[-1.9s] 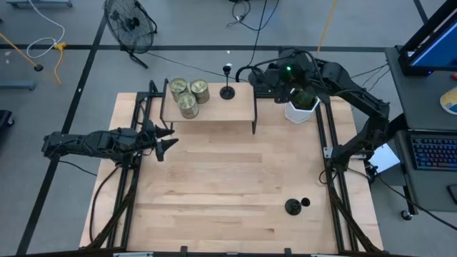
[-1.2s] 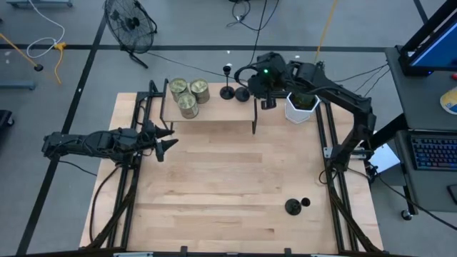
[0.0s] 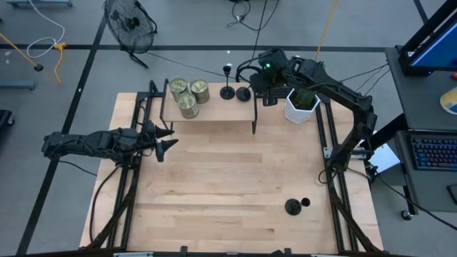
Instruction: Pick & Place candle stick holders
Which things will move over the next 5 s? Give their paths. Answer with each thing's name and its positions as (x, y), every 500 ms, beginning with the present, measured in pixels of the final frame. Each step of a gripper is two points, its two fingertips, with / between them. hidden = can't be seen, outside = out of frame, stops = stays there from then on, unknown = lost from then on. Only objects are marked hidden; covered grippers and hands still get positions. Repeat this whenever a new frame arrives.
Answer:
robot's right gripper: (255, 78)/(255, 78) (255, 77)/(255, 77) (254, 79)/(254, 79) (253, 79)/(252, 77) (251, 79)/(251, 73) (251, 75)/(251, 67) (248, 77)/(248, 69) (246, 78)/(247, 70) (264, 88)/(265, 80) (278, 104)/(281, 96) (291, 121)/(293, 113)

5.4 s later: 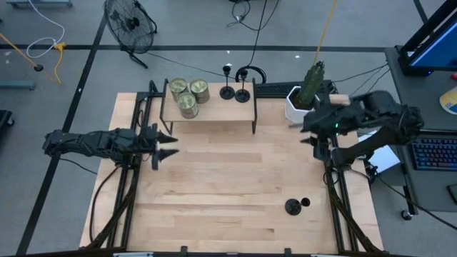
black candlestick holder: (297, 206) (297, 206) (297, 206) (297, 206) (297, 206) (297, 206) (297, 206) (298, 205) (299, 205) (296, 202) (288, 195)
robot's left gripper: (179, 139)/(180, 149) (181, 152)/(180, 163) (179, 156)/(177, 167) (178, 158)/(176, 169) stops
robot's right gripper: (298, 141)/(299, 132) (310, 166)/(310, 158) (311, 183)/(311, 176) (310, 193)/(310, 185) (307, 195)/(308, 187) (307, 200)/(309, 193) (306, 202)/(308, 195) (306, 205)/(307, 197) (307, 202)/(307, 200) (306, 201)/(306, 201) (296, 193)/(296, 192)

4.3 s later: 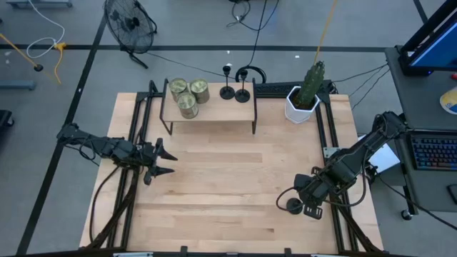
black candlestick holder: (299, 205) (291, 198) (281, 189) (263, 176) (248, 153) (249, 113) (246, 109) (244, 105) (241, 101) stops
robot's right gripper: (307, 201)/(307, 201) (301, 197)/(301, 196) (289, 184)/(289, 184) (272, 170)/(272, 170) (256, 148)/(256, 148) (258, 111)/(258, 111) (255, 93)/(256, 93) stops

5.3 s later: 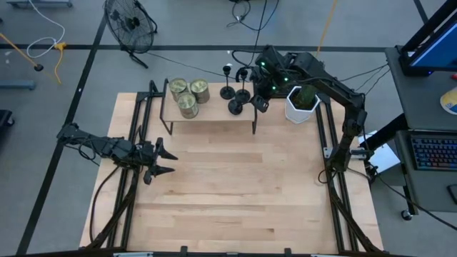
robot's right gripper: (253, 97)/(254, 96) (253, 96)/(253, 96) (253, 96)/(253, 95) (252, 96)/(253, 94) (249, 95)/(251, 91) (245, 91)/(247, 86) (241, 87)/(243, 81) (240, 80)/(242, 74) (250, 80)/(250, 80) (266, 94)/(266, 94) (287, 116)/(287, 116)

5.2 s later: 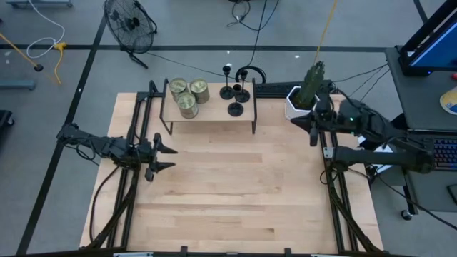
robot's left gripper: (178, 153)/(176, 165) (177, 146)/(175, 157) (179, 141)/(179, 152) (176, 142)/(176, 153) (176, 144)/(175, 155) (176, 145)/(174, 157) (177, 147)/(175, 159) stops
robot's right gripper: (292, 118)/(292, 118) (296, 123)/(296, 123) (296, 124)/(296, 124) (294, 128)/(294, 128) (292, 133)/(292, 133) (287, 135)/(287, 135) stops

